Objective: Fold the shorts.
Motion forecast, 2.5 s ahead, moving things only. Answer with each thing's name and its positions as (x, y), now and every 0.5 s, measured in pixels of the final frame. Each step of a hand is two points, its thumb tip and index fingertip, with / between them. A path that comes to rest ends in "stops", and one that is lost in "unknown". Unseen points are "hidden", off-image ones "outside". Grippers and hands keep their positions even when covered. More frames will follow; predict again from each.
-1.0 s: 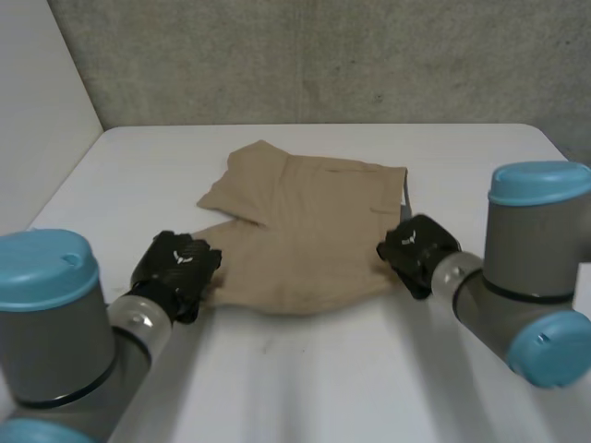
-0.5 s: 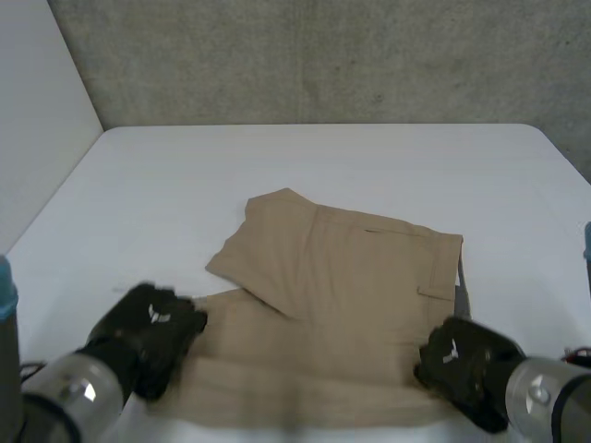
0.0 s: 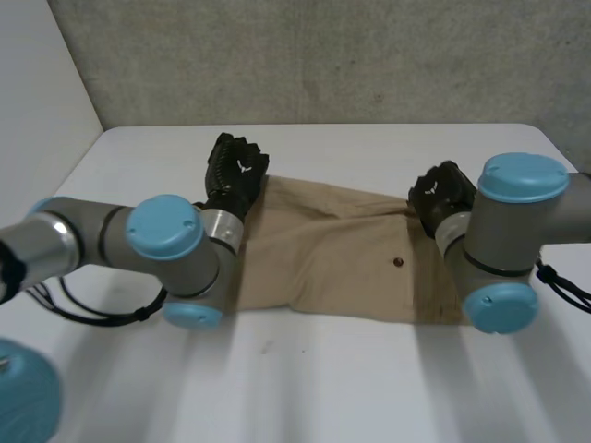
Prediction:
tan shorts: (340, 254) (336, 255) (332, 255) (340, 262) (347, 276) (334, 281)
left robot hand: (260, 181)/(265, 159) (241, 198)/(246, 126) (232, 242)/(231, 146) (227, 264)/(229, 169) (232, 244)/(233, 145) (240, 213)/(242, 113)
right robot hand: (421, 213)/(412, 195) (447, 244)/(427, 184) (455, 296)/(438, 239) (430, 260)/(421, 233) (368, 229)/(342, 182) (335, 246)/(294, 160)

